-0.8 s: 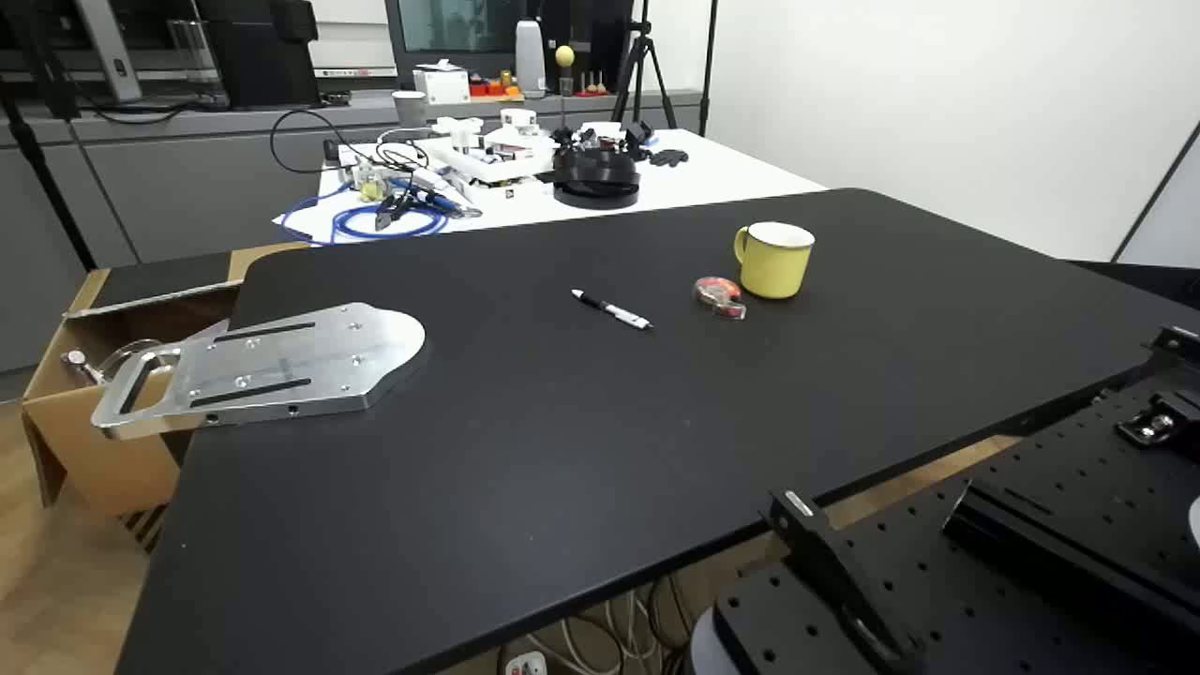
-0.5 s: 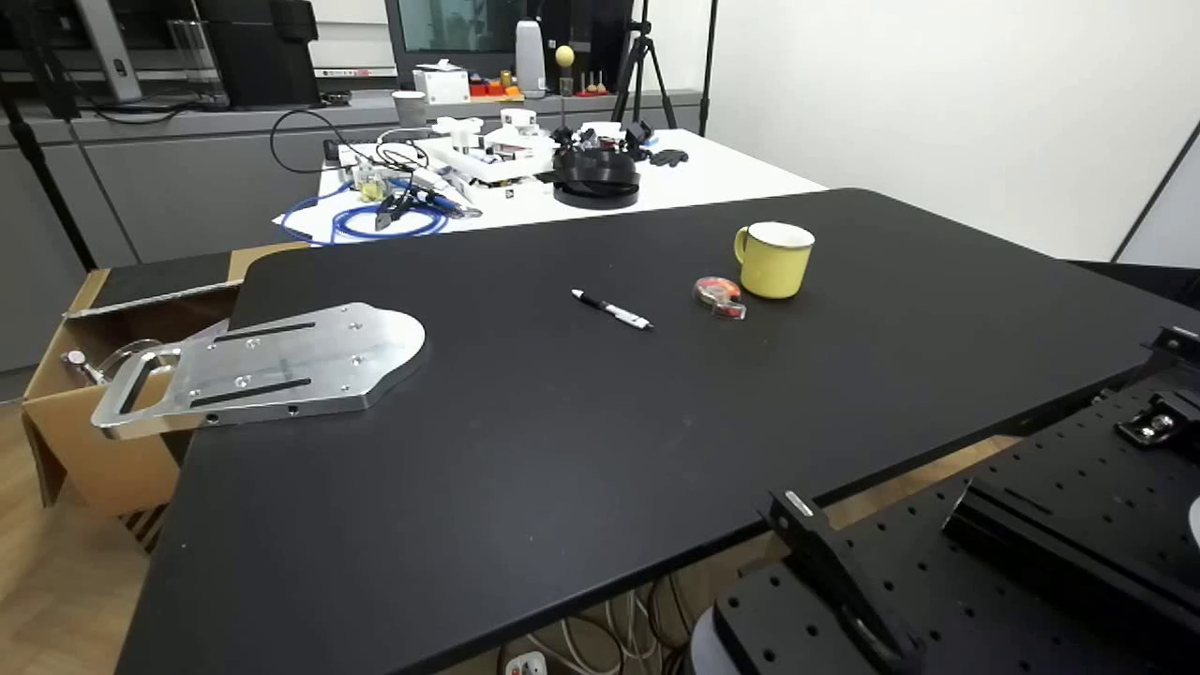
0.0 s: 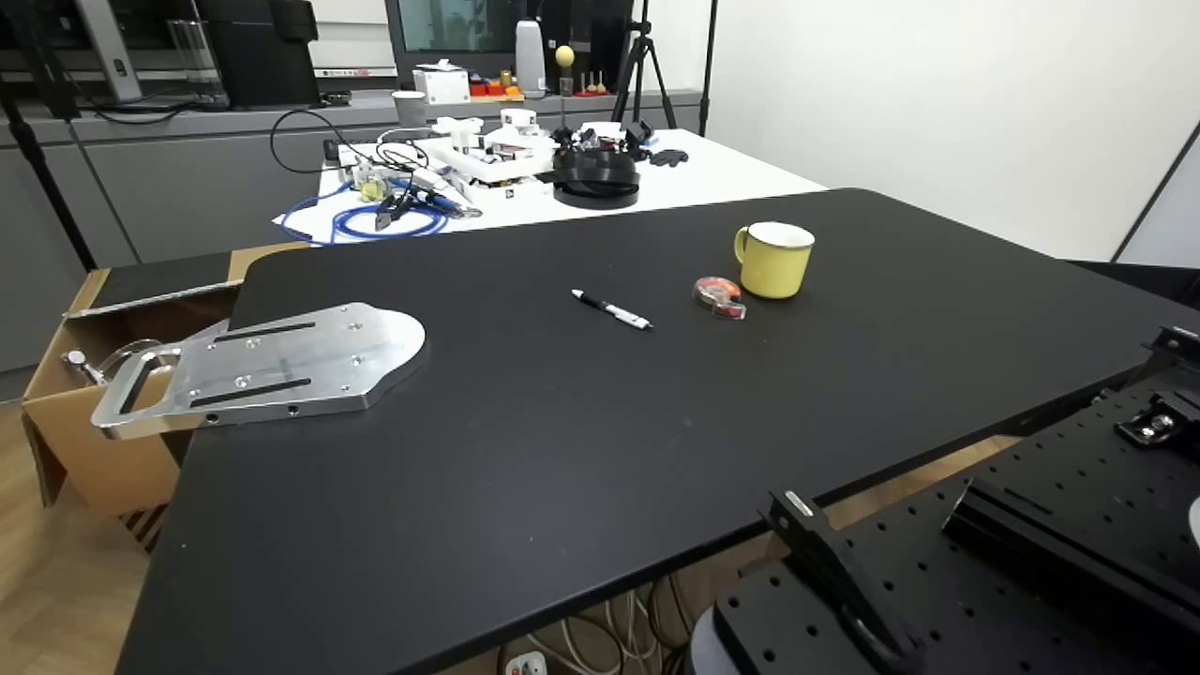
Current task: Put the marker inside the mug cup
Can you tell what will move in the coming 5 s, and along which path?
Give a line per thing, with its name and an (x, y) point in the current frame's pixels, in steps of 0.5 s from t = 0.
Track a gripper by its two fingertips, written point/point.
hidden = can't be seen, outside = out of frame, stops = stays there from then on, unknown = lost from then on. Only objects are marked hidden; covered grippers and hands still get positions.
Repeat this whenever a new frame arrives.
gripper: outside outside outside outside (670, 45)/(620, 49) (640, 132)/(598, 144) (631, 186)/(592, 204) (630, 228)/(585, 248) (645, 254)/(600, 275) (667, 287)/(622, 309) (678, 299)/(637, 321)

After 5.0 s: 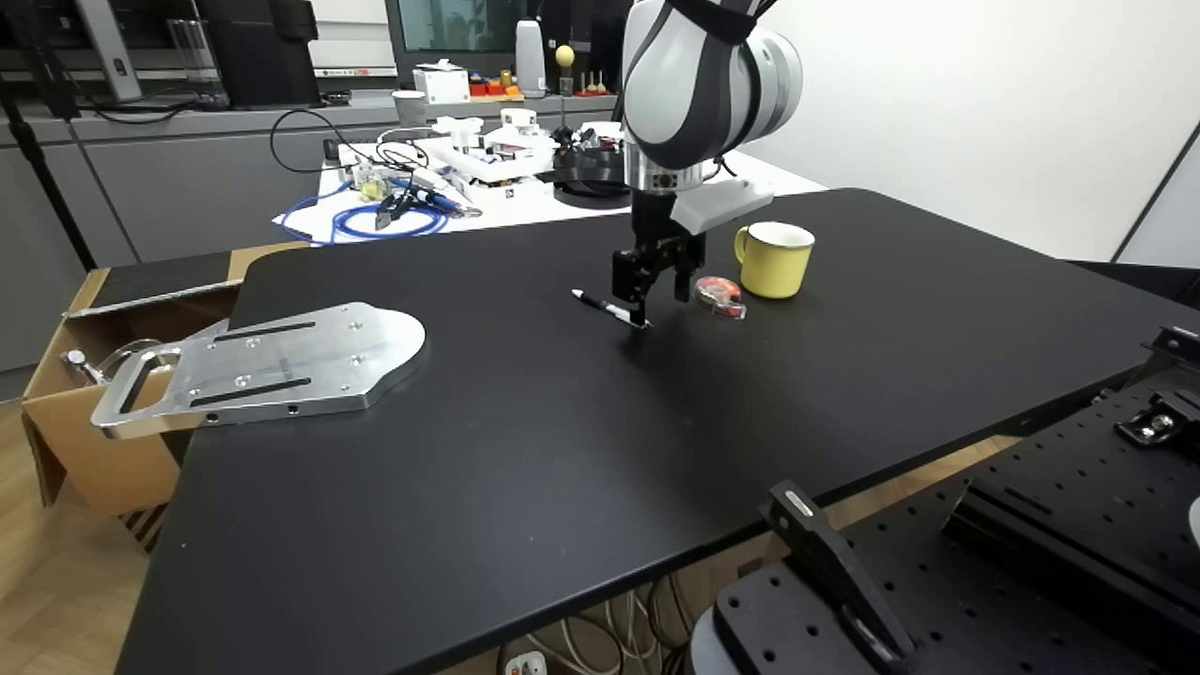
black and white marker: (611, 309) (618, 302) (642, 272) (668, 240) (701, 199) (789, 151) (826, 160) (808, 179) (790, 207) (783, 242) (780, 259)
gripper: (678, 299)/(637, 321) (665, 309)/(646, 319) (660, 309)/(654, 313) (669, 301)/(662, 304) (720, 203)/(712, 206) (804, 140)/(795, 143) (853, 145)/(842, 147) (817, 168)/(807, 168) (800, 198)/(790, 197) (798, 221)/(776, 220) (813, 216)/(757, 211)

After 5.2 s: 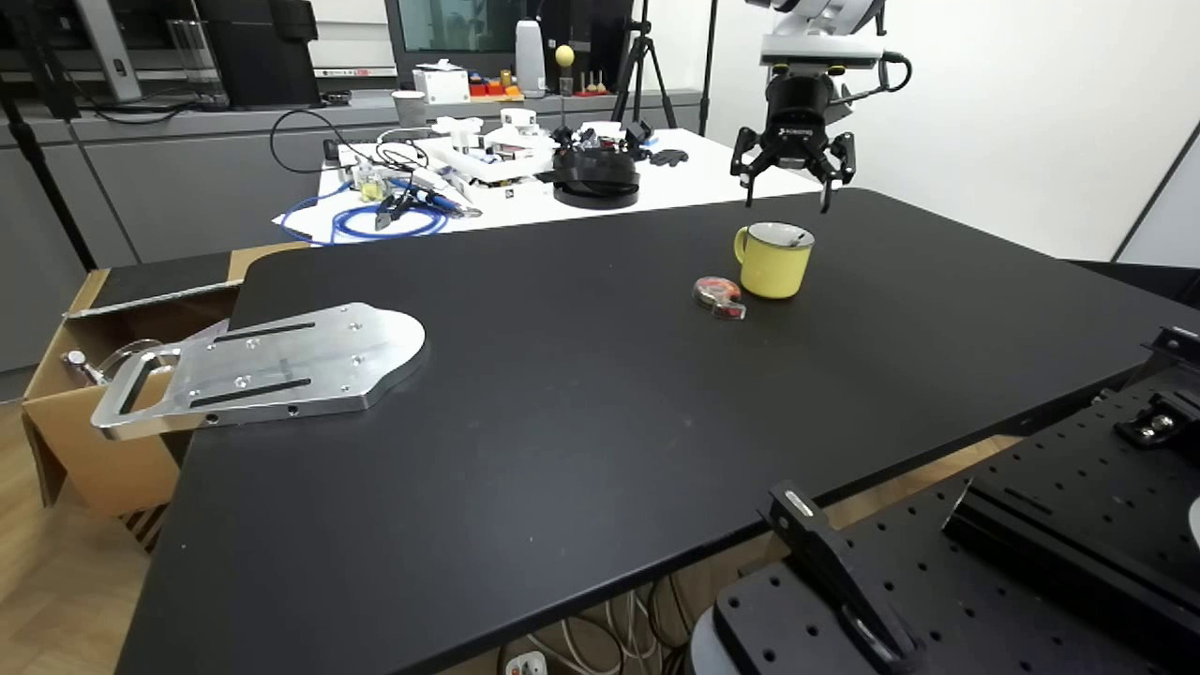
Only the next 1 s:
gripper: (821, 212)/(753, 206) (819, 167)/(755, 162) (809, 104)/(747, 101)

